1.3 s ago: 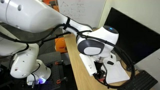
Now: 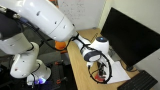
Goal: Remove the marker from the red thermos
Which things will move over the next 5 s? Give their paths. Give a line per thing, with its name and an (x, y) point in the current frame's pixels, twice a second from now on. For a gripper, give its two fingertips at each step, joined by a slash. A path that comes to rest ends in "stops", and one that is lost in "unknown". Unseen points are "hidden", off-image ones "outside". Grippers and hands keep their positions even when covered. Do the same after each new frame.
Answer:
white marker with red cap: (103, 76) (103, 76) (103, 76) (103, 76) (103, 76) (104, 76) (105, 76) (104, 72) (95, 59) (87, 53) (83, 54)
robot gripper: (101, 77)/(102, 73) (102, 77)/(103, 72) (104, 77)/(104, 72) (104, 76)/(104, 73) (104, 76)/(104, 74) (106, 76)/(105, 74) (107, 76)/(107, 74) (106, 72)/(106, 70) (96, 60)/(96, 58) (88, 53)/(88, 52) (85, 54)/(84, 52)

